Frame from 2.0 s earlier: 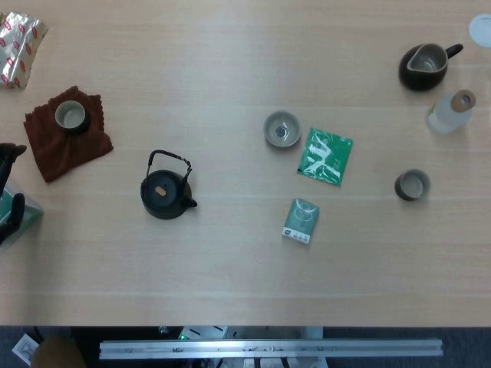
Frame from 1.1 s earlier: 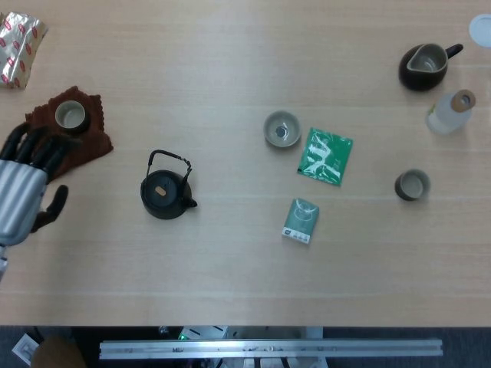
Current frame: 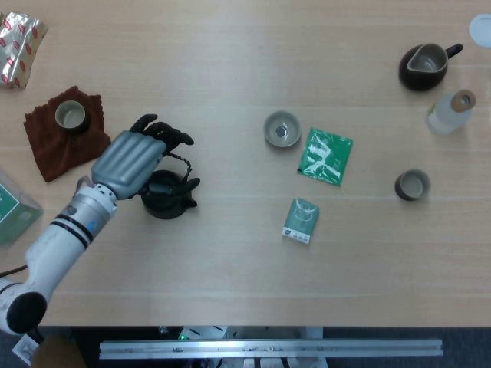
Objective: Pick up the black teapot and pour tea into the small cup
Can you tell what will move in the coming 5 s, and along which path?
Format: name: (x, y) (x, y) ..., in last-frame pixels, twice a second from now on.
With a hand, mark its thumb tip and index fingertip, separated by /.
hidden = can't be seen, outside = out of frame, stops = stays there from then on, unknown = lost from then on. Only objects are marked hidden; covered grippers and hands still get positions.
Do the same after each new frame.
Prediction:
left robot hand: (197, 181)/(191, 143) (206, 180)/(194, 150) (207, 179)/(192, 155) (209, 182)/(188, 165) (180, 198)/(168, 171) (175, 212)/(156, 187) (181, 228)/(161, 199) (183, 231)/(163, 205) (187, 237)/(167, 212) stops

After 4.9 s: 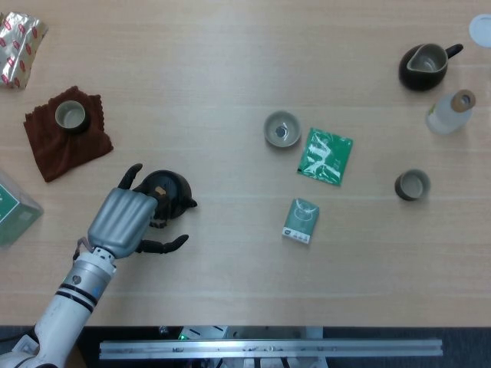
black teapot: (165, 196) (165, 196) (165, 196) (165, 196) (165, 196) (165, 196) (165, 197) (165, 199) (166, 201) (166, 212) (161, 201)
left robot hand: (186, 237)/(166, 212) (185, 237)/(165, 212) (184, 236)/(165, 214) (182, 238)/(164, 218) (180, 241)/(162, 222) (180, 245)/(161, 226) (181, 249)/(160, 232) (186, 245)/(159, 237) (192, 230)/(159, 232) (192, 211)/(157, 221) (187, 197)/(150, 208)

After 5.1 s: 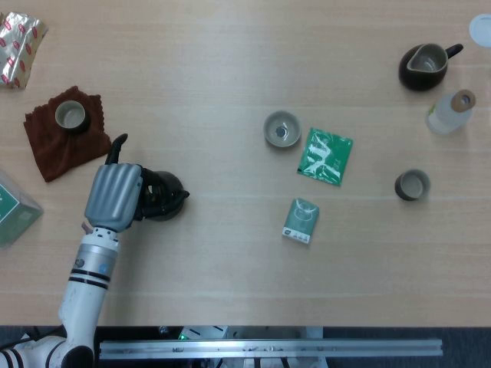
black teapot: (159, 195) (151, 186) (153, 184) (146, 178) (140, 175) (144, 181) (147, 186) (147, 187) (145, 186) stops
small dark teacup: (412, 185) (412, 185) (412, 185) (412, 185) (412, 185) (412, 185) (412, 185) (412, 185) (412, 185) (404, 184) (381, 179)
left robot hand: (186, 194)/(148, 205) (170, 186)/(137, 195) (161, 184)/(132, 189) (155, 178)/(129, 186) (149, 176)/(124, 184) (154, 184)/(130, 189) (158, 190)/(134, 194) (158, 191)/(134, 195) (156, 191)/(132, 195) (153, 191)/(130, 194) (150, 190)/(128, 193)
right robot hand: outside outside outside (463, 171)/(445, 128) (421, 172)/(395, 129) (442, 189)/(414, 145) (452, 203)/(424, 161) (439, 205)/(412, 164) (427, 202)/(403, 165) (417, 199)/(395, 167) (394, 194)/(373, 162)

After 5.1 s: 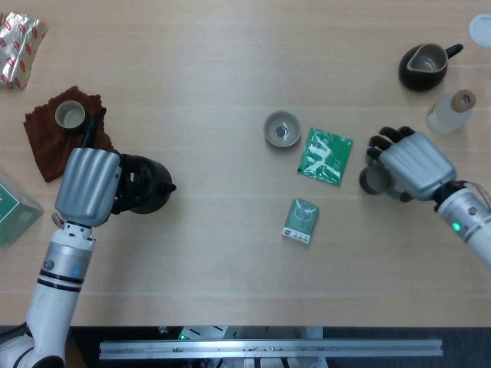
black teapot: (143, 185) (139, 184) (135, 184) (131, 186) (126, 186) (123, 186) (122, 186) (128, 183) (143, 176) (160, 166) (172, 162)
small dark teacup: (377, 178) (316, 177) (269, 175) (246, 177) (237, 182) (235, 182) stops
left robot hand: (150, 189)/(127, 193) (146, 189)/(123, 193) (143, 190)/(121, 193) (139, 192)/(118, 195) (134, 192)/(114, 195) (131, 192)/(111, 195) (129, 192)/(110, 195) (136, 189)/(118, 192) (155, 180)/(138, 184) (177, 168)/(161, 174) (193, 165)/(180, 172)
right robot hand: (390, 192)/(369, 161) (331, 191)/(307, 160) (284, 186)/(259, 159) (261, 189)/(232, 161) (252, 192)/(222, 165) (250, 193)/(216, 163) (253, 182)/(213, 145) (292, 152)/(250, 104) (376, 129)/(342, 70) (476, 119)/(454, 49) outside

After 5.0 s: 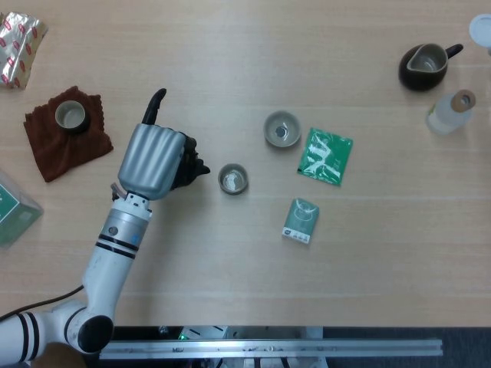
black teapot: (172, 162) (184, 162) (191, 161) (196, 160) (199, 158) (198, 155) (195, 153) (193, 153) (195, 156) (192, 158) (169, 156)
left robot hand: (193, 165)/(180, 172) (206, 166)/(194, 173) (213, 168)/(203, 173) (218, 170)/(209, 175) (220, 172)/(212, 176) (219, 173)/(212, 177) (217, 171)/(210, 176) (215, 171)/(209, 176) (216, 168)/(207, 172) (213, 161)/(201, 167) (185, 153)/(167, 159)

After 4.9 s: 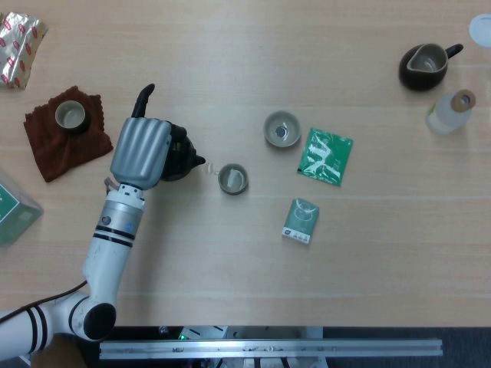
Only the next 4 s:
black teapot: (170, 154) (162, 165) (158, 165) stops
left robot hand: (187, 152)/(170, 157) (176, 160)/(157, 165) (172, 161)/(153, 165) (168, 163)/(153, 164) (172, 163)/(160, 156) (181, 162)/(172, 141) (188, 157)/(180, 123) (130, 155)/(130, 114) (68, 183)/(68, 142)

